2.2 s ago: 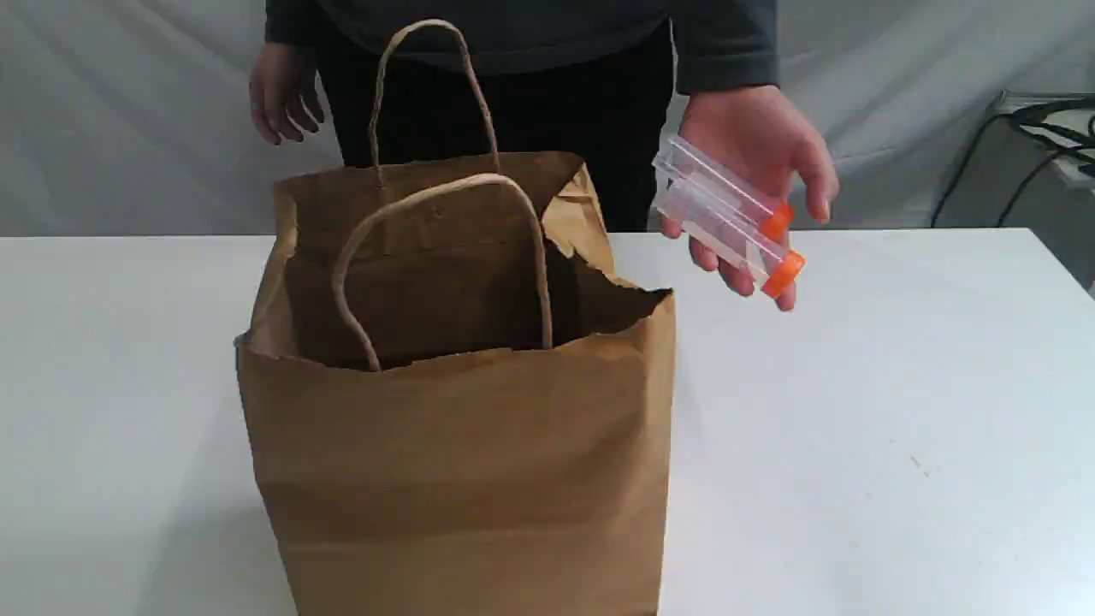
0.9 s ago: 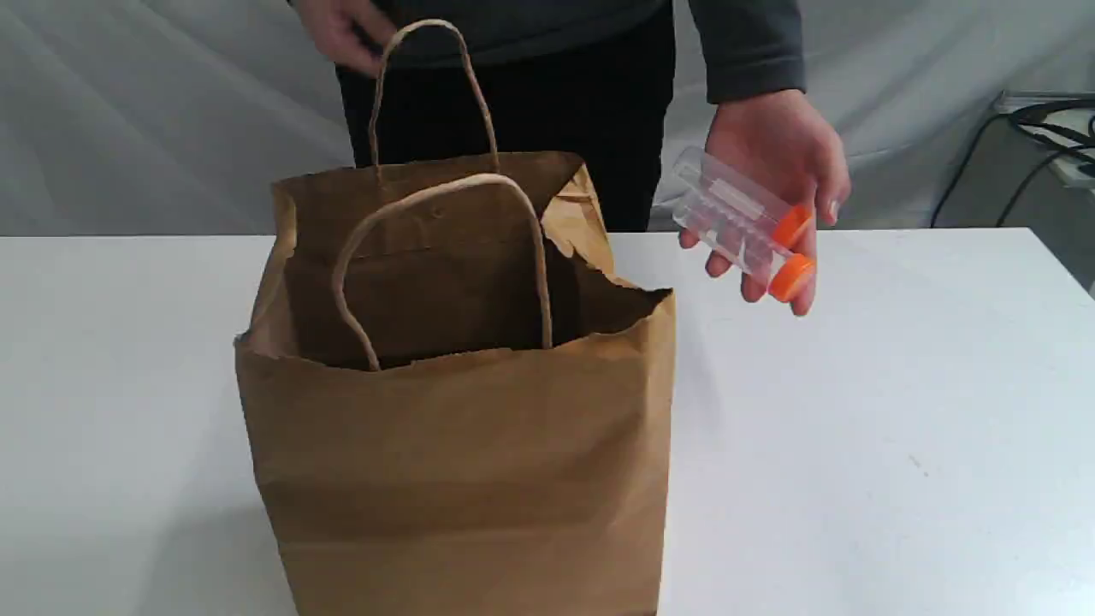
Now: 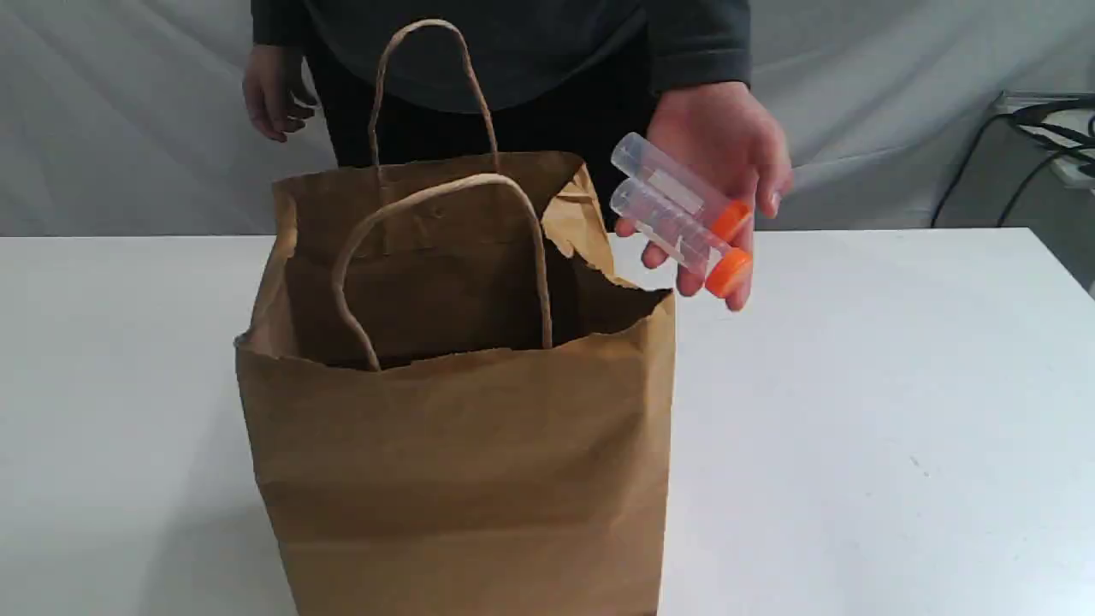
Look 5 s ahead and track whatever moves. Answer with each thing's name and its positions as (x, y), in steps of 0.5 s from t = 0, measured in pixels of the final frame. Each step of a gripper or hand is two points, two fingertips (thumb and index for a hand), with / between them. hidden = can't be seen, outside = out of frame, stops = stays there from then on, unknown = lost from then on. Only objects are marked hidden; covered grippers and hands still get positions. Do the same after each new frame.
clear tube with orange cap: (681, 185) (686, 183) (695, 180) (698, 179) (700, 179) (703, 178) (707, 175) (711, 172) (714, 165) (718, 157) (692, 160)
clear tube with orange cap: (681, 236) (688, 234) (698, 231) (700, 230) (703, 229) (705, 228) (710, 224) (714, 221) (717, 208) (718, 191) (681, 176)
left gripper: outside outside (310, 253)/(279, 157) (344, 234)/(321, 165) (379, 216)/(362, 173) (414, 197)/(404, 181) (427, 210)/(417, 195) (440, 223)/(430, 209) (444, 229)/(434, 215) stops
right gripper: outside outside outside outside outside outside outside outside outside (558, 77)/(568, 94) (533, 133)/(556, 154)
hand on the left: (315, 103)/(284, 139) (323, 120)/(296, 148) (323, 121)/(298, 151) (324, 123)/(299, 152) (325, 125)/(300, 153) (325, 127)/(301, 154) (324, 128)/(300, 156) (322, 130)/(298, 157) stops
hand on the right: (770, 214)/(736, 308) (776, 213)/(742, 304) (785, 209)/(753, 299) (788, 208)/(756, 299) (790, 206)/(759, 298) (792, 205)/(761, 298) (796, 202)/(766, 293) (800, 199)/(771, 288) (793, 194)/(768, 271) (784, 189)/(762, 251) (737, 183)/(719, 243)

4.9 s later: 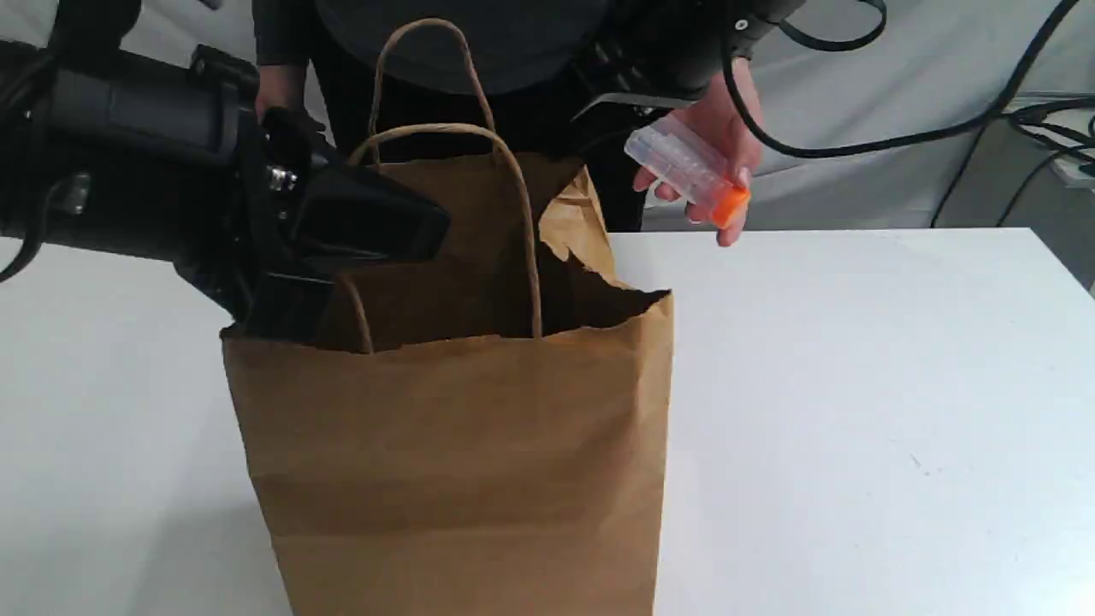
brown paper bag: (453, 399) (455, 394) (455, 394) (455, 394) (450, 373) (437, 364) (424, 355) (411, 346) (458, 284) (482, 247) (474, 249)
clear tube with orange cap: (698, 159) (667, 164) (678, 156) (698, 173) (710, 156) hidden hidden hidden hidden hidden hidden
clear tube with orange cap: (688, 176) (652, 176) (660, 173) (681, 183) (691, 173) hidden hidden hidden hidden hidden hidden
left gripper: (445, 234)/(435, 219) (445, 234)/(435, 219) (445, 234)/(435, 219) (445, 234)/(435, 219) (445, 229)/(435, 216) (465, 164)/(456, 149) (486, 99)/(478, 83) (506, 34)/(500, 17) (504, 56)/(497, 38) (489, 71)/(482, 54) (455, 79)/(448, 62)
right gripper: (534, 130)/(558, 152) (532, 145)/(551, 161) (532, 149)/(551, 164) (529, 181)/(541, 188) (518, 166)/(529, 175) (535, 170)/(546, 179) (553, 174)/(563, 183) (570, 178)/(580, 187) (606, 107)/(616, 116) (621, 68)/(631, 77) (602, 77)/(613, 87)
hand on the left: (320, 128)/(291, 154) (310, 132)/(287, 157) (299, 137)/(281, 163) (298, 137)/(281, 163) (291, 140)/(274, 166) (288, 144)/(271, 168) (285, 147)/(269, 169) (282, 151)/(267, 171) (293, 155)/(280, 174) (299, 157)/(287, 176) outside
hand on the right: (744, 185)/(725, 243) (708, 176)/(695, 241) (714, 173)/(703, 234) (736, 175)/(720, 238) (743, 166)/(732, 221) outside outside outside outside outside outside

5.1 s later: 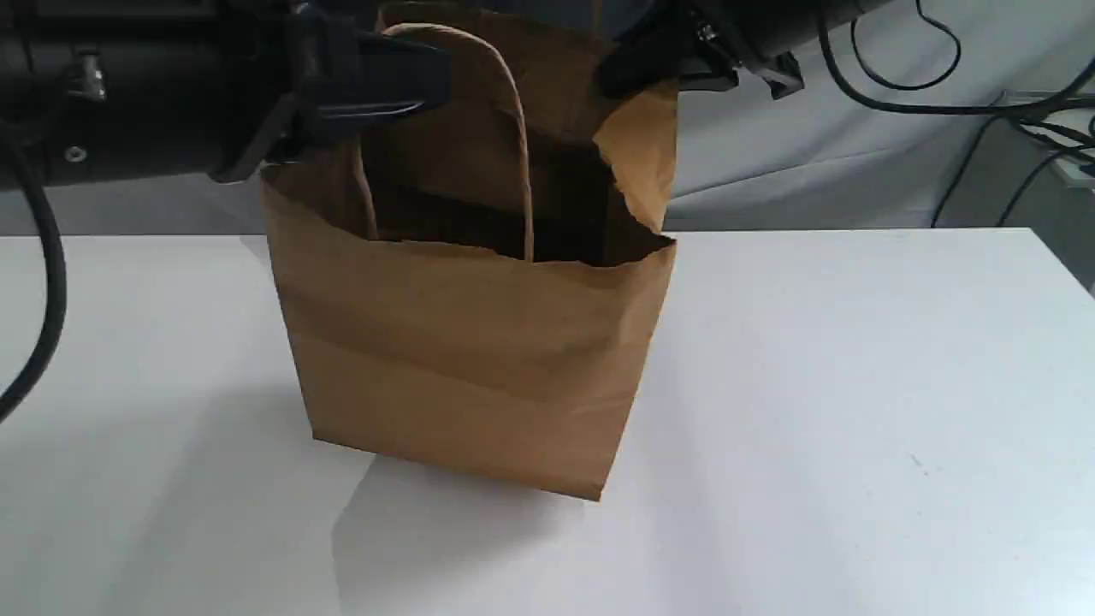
brown paper bag: (472, 250) (477, 280) (493, 322) (489, 322) stops
left gripper: (448, 80)/(441, 63) (423, 94)/(417, 78) (405, 116)/(402, 103) (398, 106)/(404, 102) (391, 96)/(406, 102) (383, 86)/(407, 101) (313, 120)/(310, 103) (230, 133)/(228, 112) (222, 149)/(220, 127) (159, 132)/(158, 110) outside
right gripper: (599, 79)/(609, 89) (605, 108)/(615, 117) (613, 147)/(623, 156) (613, 147)/(623, 156) (613, 147)/(623, 156) (613, 147)/(623, 156) (613, 147)/(623, 156) (598, 145)/(636, 169) (606, 115)/(659, 140) (670, 48)/(707, 62) outside

